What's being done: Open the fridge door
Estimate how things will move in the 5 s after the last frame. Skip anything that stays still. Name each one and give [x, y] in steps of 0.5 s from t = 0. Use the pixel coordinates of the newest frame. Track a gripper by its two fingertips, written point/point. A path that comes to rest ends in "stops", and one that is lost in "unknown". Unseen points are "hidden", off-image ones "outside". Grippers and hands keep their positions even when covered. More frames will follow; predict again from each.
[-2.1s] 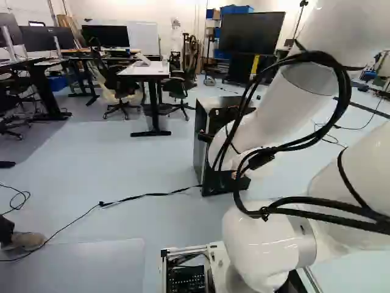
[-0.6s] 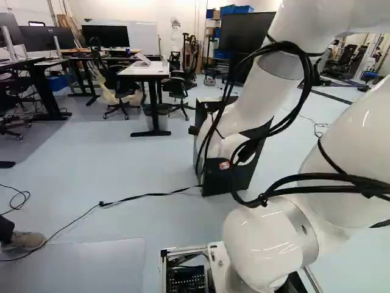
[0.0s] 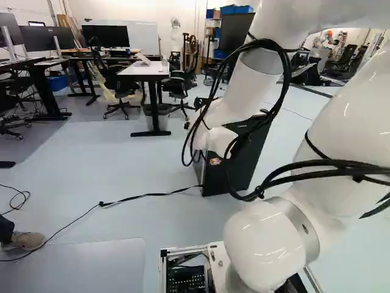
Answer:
robot gripper: [186, 123]/[222, 126] [190, 120]/[218, 126] [194, 117]/[215, 128] [198, 115]/[213, 130] [201, 114]/[212, 131] [204, 113]/[212, 132] [206, 112]/[213, 132] [209, 112]/[214, 132] [211, 112]/[216, 133] [214, 113]/[219, 134] [223, 119]/[230, 140]

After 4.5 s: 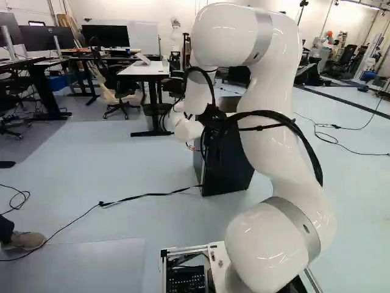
black mini fridge door: [234, 155] [237, 159] [240, 164] [247, 168] [257, 172] [266, 174] [272, 174] [278, 173] stops
black cord with strap: [101, 204] [103, 204] [104, 204] [109, 211] [115, 223] [120, 231] [123, 233] [126, 236] stops
robot gripper: [214, 113]/[219, 134] [223, 119]/[230, 140] [232, 125]/[241, 146] [240, 134]/[252, 156] [248, 144]/[262, 168] [254, 150]/[268, 175] [258, 148]/[271, 173] [262, 146]/[273, 172] [264, 144]/[275, 170] [264, 142]/[275, 169] [271, 136]/[283, 160]

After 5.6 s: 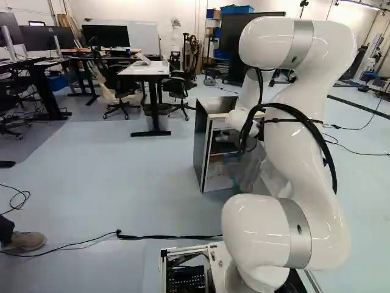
black mini fridge door: [281, 173] [285, 172] [290, 170] stops
black cord with strap: [127, 237] [130, 237] [138, 239] stops
robot gripper: [280, 126]/[293, 148] [288, 121]/[302, 141] [291, 117]/[305, 137] [285, 118]/[300, 138] [279, 120]/[294, 140] [272, 122]/[287, 142] [266, 124]/[282, 144] [262, 125]/[278, 145] [261, 125]/[278, 145] [253, 124]/[274, 142] [238, 124]/[264, 137]

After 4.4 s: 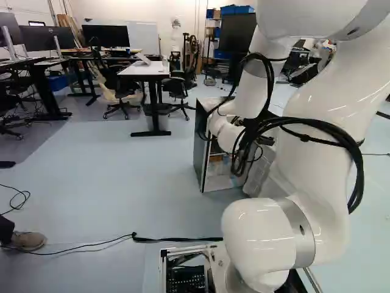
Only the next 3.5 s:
robot gripper: [256, 125]/[275, 143] [241, 124]/[266, 138] [225, 123]/[257, 132] [217, 126]/[251, 133] [208, 129]/[245, 134] [201, 131]/[241, 135] stops

